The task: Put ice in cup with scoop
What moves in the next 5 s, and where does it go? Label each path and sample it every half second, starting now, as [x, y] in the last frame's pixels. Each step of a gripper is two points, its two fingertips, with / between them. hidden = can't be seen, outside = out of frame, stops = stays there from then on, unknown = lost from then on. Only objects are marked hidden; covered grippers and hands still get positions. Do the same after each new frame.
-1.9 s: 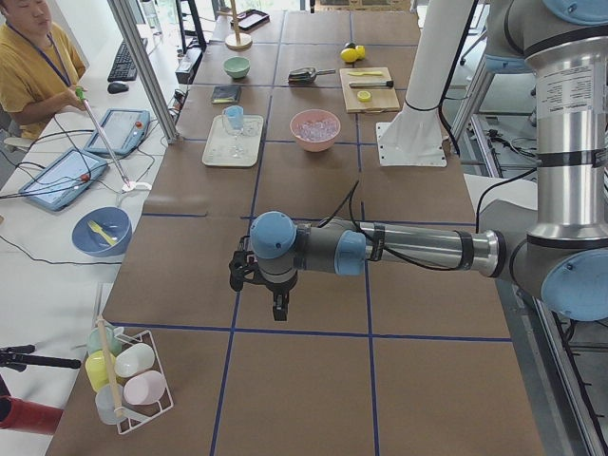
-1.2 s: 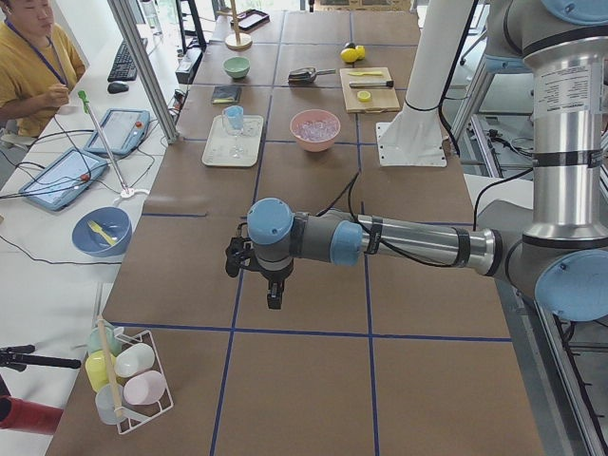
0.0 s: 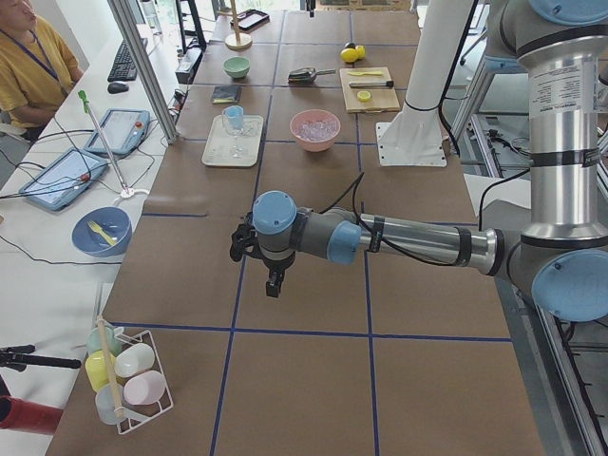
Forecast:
robot's left gripper: [277, 290]/[285, 259] [277, 254]/[295, 232] [283, 209]/[306, 196] [283, 176]/[306, 168] [283, 167]/[306, 161] [283, 167]/[306, 160] [284, 168]/[307, 161] [283, 163]/[306, 157] [298, 165]/[320, 159] [301, 161]/[322, 156] [299, 160]/[321, 155]
robot's right gripper: [317, 18]/[314, 12] [319, 24]/[315, 19] [321, 43]/[320, 37] [330, 66]/[330, 58] [335, 76]/[335, 67] [332, 79]/[332, 70] [332, 79]/[332, 75] [334, 76]/[334, 74] [334, 68]/[333, 66] [332, 69]/[330, 67] [333, 73]/[330, 71]

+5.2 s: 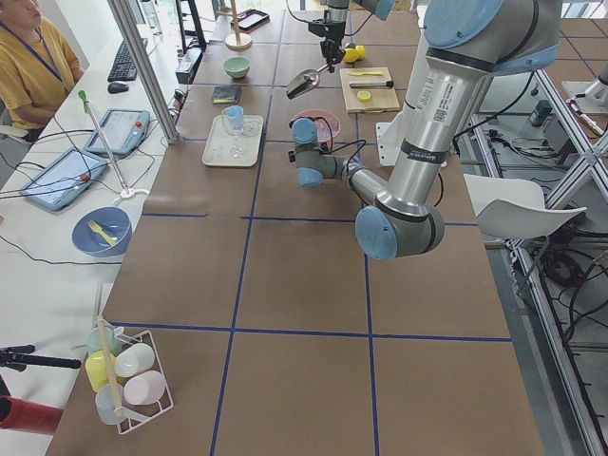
metal ice scoop: [305, 83] [312, 85] [319, 87] [322, 88] [323, 90] [323, 93] [322, 97] [319, 103] [317, 108] [318, 112] [319, 115]
robot's right gripper: [335, 73]/[332, 71] [340, 74]/[337, 72] [345, 69]/[341, 67] [345, 64]/[341, 62] [343, 61]/[339, 59] [342, 64]/[338, 62] [341, 68]/[337, 66] [337, 77]/[333, 75] [334, 85]/[329, 84] [333, 88]/[329, 87] [334, 95]/[330, 94]

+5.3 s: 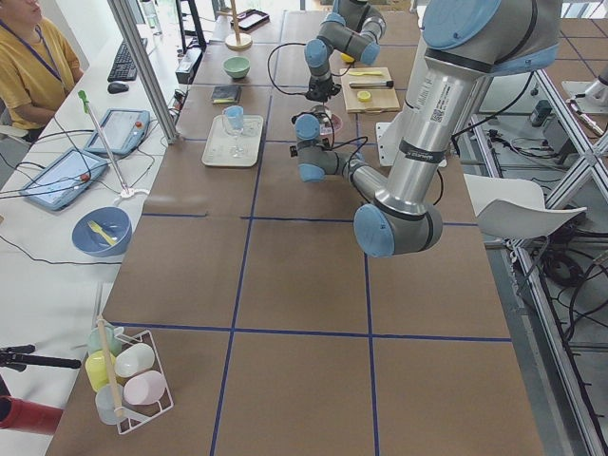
metal ice scoop: [320, 117] [319, 117] [319, 118] [318, 118] [319, 117] [319, 116] [319, 114] [318, 112] [311, 106] [302, 98] [294, 91]
robot's right gripper: [334, 97]/[329, 96] [334, 100]/[329, 99] [334, 102]/[330, 101] [332, 104]/[328, 103] [332, 105]/[328, 105] [333, 105]/[328, 104] [334, 106]/[330, 106] [335, 103]/[331, 103] [335, 101]/[330, 101] [333, 97]/[329, 96] [324, 88]/[321, 87]

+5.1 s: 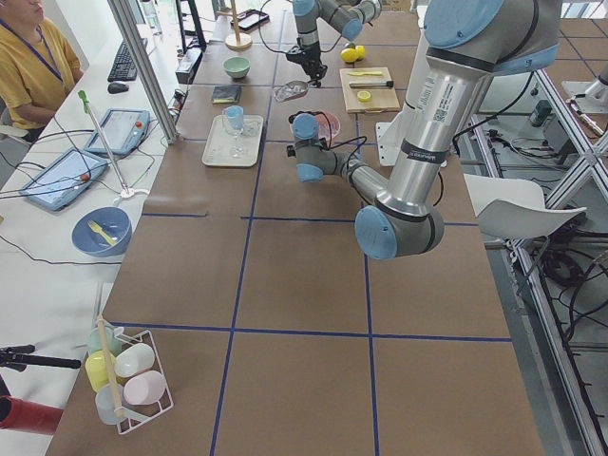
metal ice scoop: [293, 90] [278, 90] [263, 90] [255, 91] [252, 92] [250, 93] [250, 92] stops
robot's right gripper: [323, 87]/[319, 86] [311, 83]/[309, 81] [296, 88]/[294, 86] [291, 91]/[290, 89] [286, 93]/[285, 90] [284, 88]/[282, 85] [285, 81]/[282, 79] [284, 77]/[282, 74] [285, 74]/[282, 71] [284, 69]/[282, 67] [283, 68]/[280, 65]

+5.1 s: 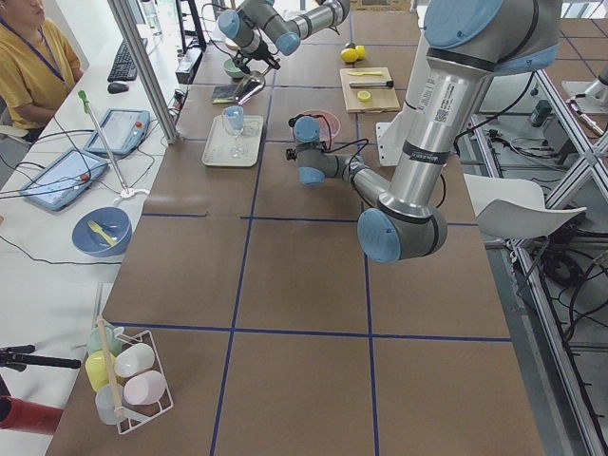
metal ice scoop: [251, 87] [252, 85] [260, 75] [273, 63] [283, 59] [293, 59] [301, 66] [304, 72] stops
robot's left gripper: [295, 157]/[317, 153] [296, 158]/[318, 153] [299, 156]/[320, 151] [294, 161]/[316, 155] [281, 178]/[303, 170] [266, 207]/[288, 194] [274, 233]/[296, 217] [276, 237]/[297, 221] [276, 238]/[297, 221] [273, 244]/[294, 226] [266, 272]/[284, 249]
robot's right gripper: [283, 67]/[280, 65] [283, 66]/[281, 64] [292, 65]/[290, 63] [306, 61]/[305, 58] [315, 61]/[314, 59] [322, 66]/[322, 63] [332, 72]/[332, 70] [336, 78]/[336, 76] [336, 80]/[336, 74] [333, 72]/[333, 63] [323, 47]/[325, 40]

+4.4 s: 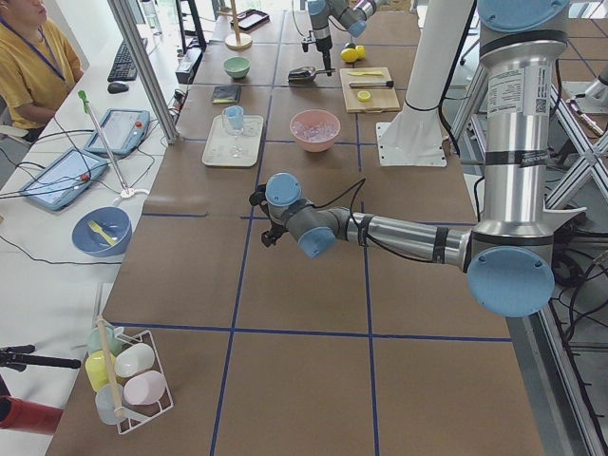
robot's left gripper: [274, 241]/[295, 224] [268, 262]/[288, 242] [250, 313]/[262, 284] [257, 308]/[262, 275] [254, 311]/[260, 278] [261, 314]/[266, 280] [267, 307]/[272, 274] [265, 303]/[270, 270] [264, 301]/[270, 267] [268, 301]/[273, 267] [272, 308]/[275, 275]
robot's right gripper: [334, 76]/[334, 67] [326, 53]/[327, 46] [316, 33]/[318, 26] [313, 26]/[314, 18] [315, 26]/[315, 18] [314, 18]/[312, 11] [308, 17]/[305, 8] [304, 18]/[302, 9] [306, 18]/[304, 9] [314, 20]/[312, 12] [315, 20]/[313, 12]

